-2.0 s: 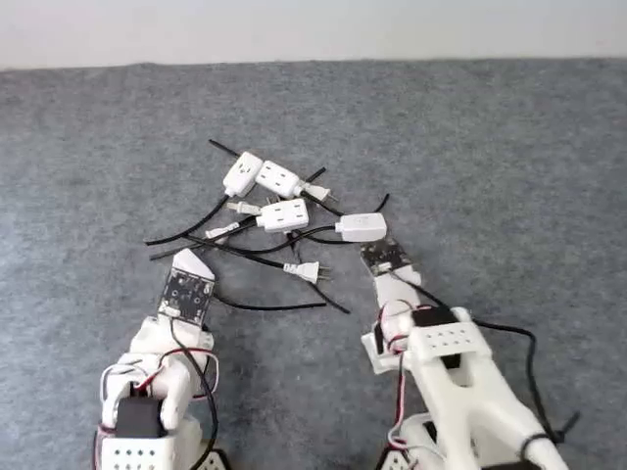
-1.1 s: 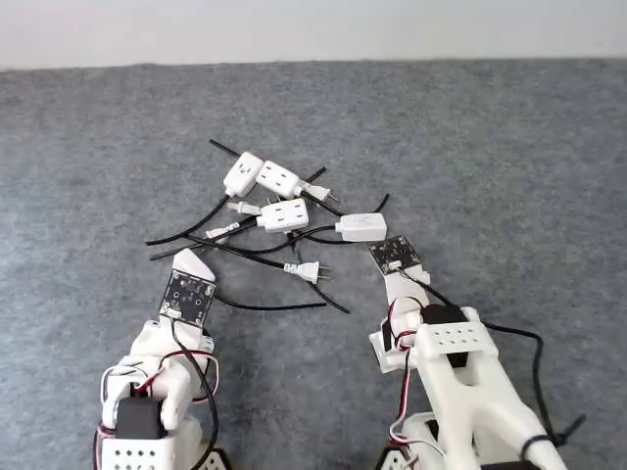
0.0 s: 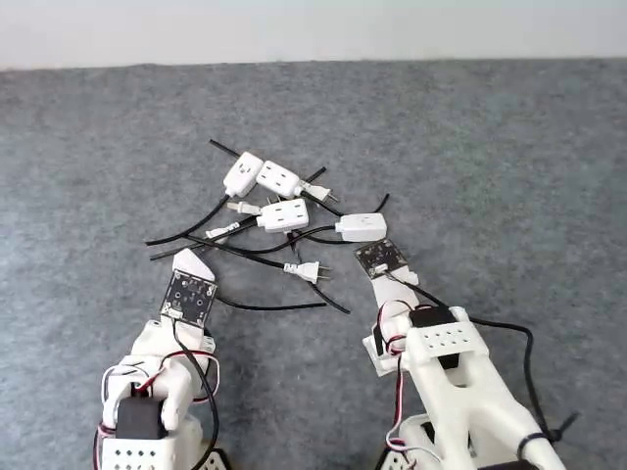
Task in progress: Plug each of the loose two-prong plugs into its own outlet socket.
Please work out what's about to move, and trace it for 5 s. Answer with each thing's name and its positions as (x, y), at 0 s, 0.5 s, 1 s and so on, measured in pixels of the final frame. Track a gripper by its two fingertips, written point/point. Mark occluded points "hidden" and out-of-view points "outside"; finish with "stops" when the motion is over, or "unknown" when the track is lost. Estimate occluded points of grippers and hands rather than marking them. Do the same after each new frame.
white outlet socket with black cord: (194, 272) (194, 272) (194, 272) (194, 272) (194, 272) (194, 272) (195, 280) (209, 294) (238, 305) (260, 317) (263, 332)
left gripper: (181, 316)/(190, 318) (147, 308)/(158, 309) (147, 296)/(166, 292) (163, 282)/(194, 271) (172, 275)/(212, 255) (177, 283)/(214, 255) (182, 295)/(213, 270) (196, 301)/(229, 285) (225, 308)/(257, 297) (247, 317)/(279, 309) (250, 333)/(284, 324)
right gripper: (386, 321)/(395, 317) (410, 315)/(420, 312) (406, 301)/(416, 299) (386, 283)/(397, 281) (378, 272)/(389, 271) (381, 273)/(392, 272) (381, 272)/(392, 271) (382, 270)/(394, 269) (387, 269)/(399, 269) stops

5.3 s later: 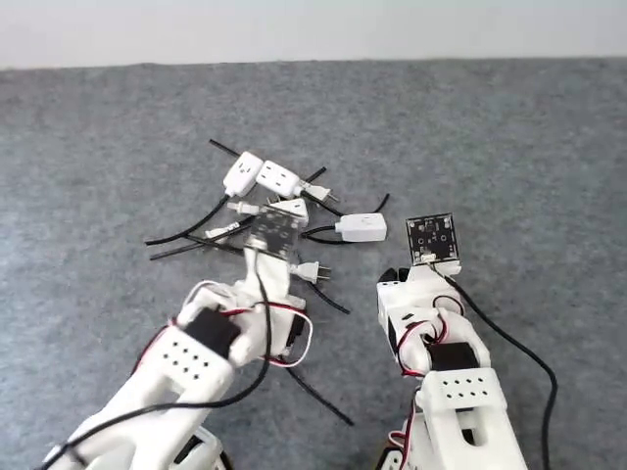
white outlet socket with black cord: (265, 340) (257, 331) (250, 321) (243, 312) (243, 312) (243, 312) (243, 312) (242, 318) (258, 336) (274, 337) (281, 321)
left gripper: (252, 341)/(286, 332) (242, 334)/(277, 322) (233, 326)/(268, 313) (223, 319)/(259, 304) (223, 313)/(261, 347) (209, 310)/(211, 357) (221, 294)/(223, 341) (234, 297)/(231, 339) (258, 319)/(252, 355) (271, 320)/(274, 354) (272, 307)/(289, 336)
right gripper: (391, 268)/(403, 268) (391, 268)/(403, 268) (391, 268)/(403, 268) (391, 268)/(403, 268) (391, 268)/(403, 268) (391, 268)/(403, 268) (389, 269)/(401, 268) (388, 269)/(400, 268) (388, 269)/(400, 268) (405, 265)/(419, 267) (433, 258)/(452, 265)

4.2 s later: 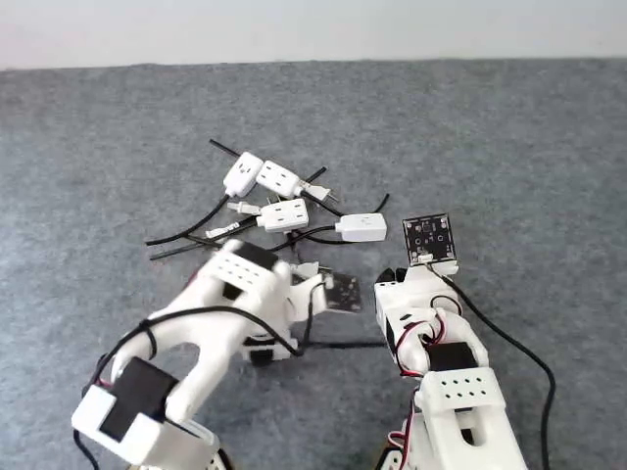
white outlet socket with black cord: (269, 346) (276, 331) (283, 315) (271, 298) (246, 286) (229, 300) (233, 307) stops
left gripper: (270, 328)/(265, 364) (272, 315)/(280, 347) (273, 302)/(295, 329) (256, 293)/(288, 309) (228, 291)/(265, 292) (212, 302)/(248, 298) (215, 309)/(252, 306) (190, 307)/(231, 299) (135, 296)/(173, 275) (107, 294)/(139, 267) (105, 290)/(137, 263)
right gripper: (388, 269)/(400, 268) (416, 262)/(432, 266) (444, 255)/(465, 264) (452, 252)/(475, 262) (443, 252)/(467, 260) (429, 254)/(453, 259) (423, 255)/(447, 258) (410, 260)/(434, 261) (381, 274)/(403, 267) (299, 266)/(315, 247) (296, 263)/(308, 242)

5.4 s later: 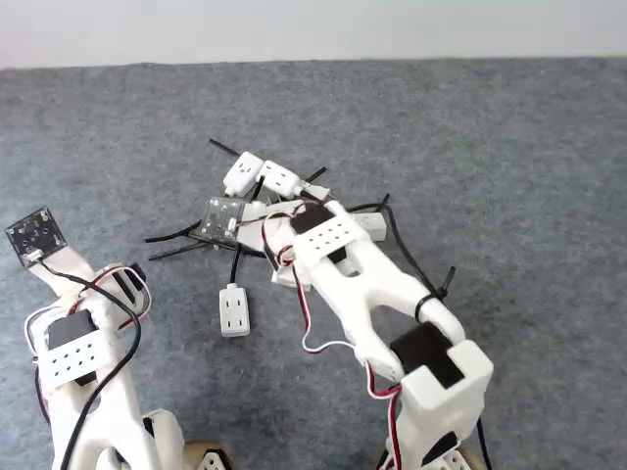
white two-prong plug with black cord: (304, 261) (304, 261) (305, 260) (311, 258) (318, 248) (325, 235) (297, 275) (265, 309) (252, 305) (260, 298) (265, 296)
left gripper: (105, 289)/(137, 262) (105, 289)/(137, 262) (106, 290)/(138, 263) (106, 289)/(138, 263) (112, 287)/(146, 263) (120, 285)/(155, 264) (140, 289)/(179, 278) (155, 299)/(195, 305) (161, 305)/(197, 323) (179, 318)/(208, 345) (172, 315)/(207, 332)
right gripper: (287, 274)/(297, 249) (290, 273)/(299, 249) (298, 269)/(307, 249) (305, 267)/(315, 249) (311, 253)/(324, 241) (315, 237)/(333, 230) (287, 278)/(304, 267) (255, 314)/(270, 298) (239, 310)/(256, 294) (242, 297)/(261, 283) (245, 291)/(264, 279)

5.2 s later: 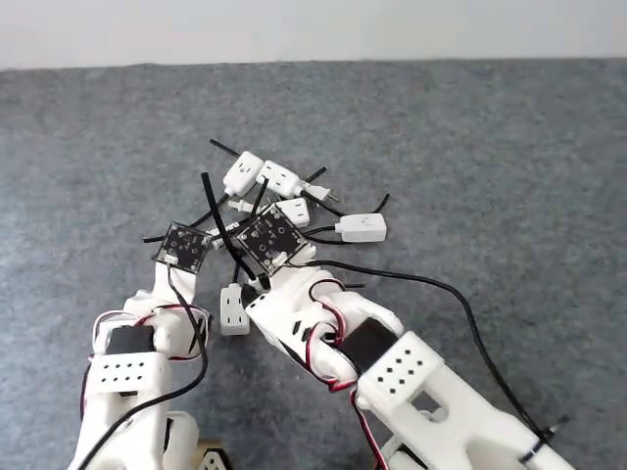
white two-prong plug with black cord: (267, 296) (258, 299) (254, 296) (248, 293) (242, 290) (237, 286) stops
left gripper: (169, 313)/(207, 327) (179, 315)/(210, 340) (175, 309)/(202, 332) (147, 287)/(179, 284) (130, 274)/(164, 256) stops
right gripper: (246, 288)/(265, 277) (236, 296)/(254, 287) (234, 292)/(253, 283) (230, 282)/(251, 275) (226, 275)/(248, 268) (221, 271)/(244, 265) stops

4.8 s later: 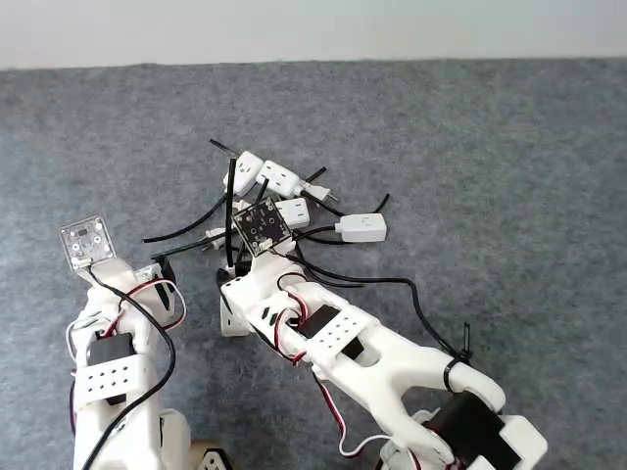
white outlet socket with black cord: (234, 311) (236, 313) (245, 324) (258, 336) (262, 340) (263, 341) (271, 349) (279, 359) (294, 370) (308, 379) (311, 379)
white two-prong plug with black cord: (235, 286) (234, 283) (243, 294) (255, 306) (259, 310) (260, 313) (267, 322) (276, 333) (289, 344) (297, 347) (276, 335)
left gripper: (129, 274)/(164, 256) (129, 274)/(164, 256) (129, 274)/(164, 256) (131, 281)/(168, 266) (169, 289)/(207, 291) (191, 276)/(227, 286) (188, 289)/(225, 300) (181, 309)/(219, 319) stops
right gripper: (220, 270)/(243, 263) (218, 268)/(241, 262) (228, 280)/(250, 273) (239, 293)/(262, 285) (243, 297)/(265, 289) (242, 298)/(264, 290) (249, 308)/(271, 299) (257, 320)/(279, 311) (271, 332)/(294, 323) (284, 343)/(309, 330) (288, 345)/(317, 328)

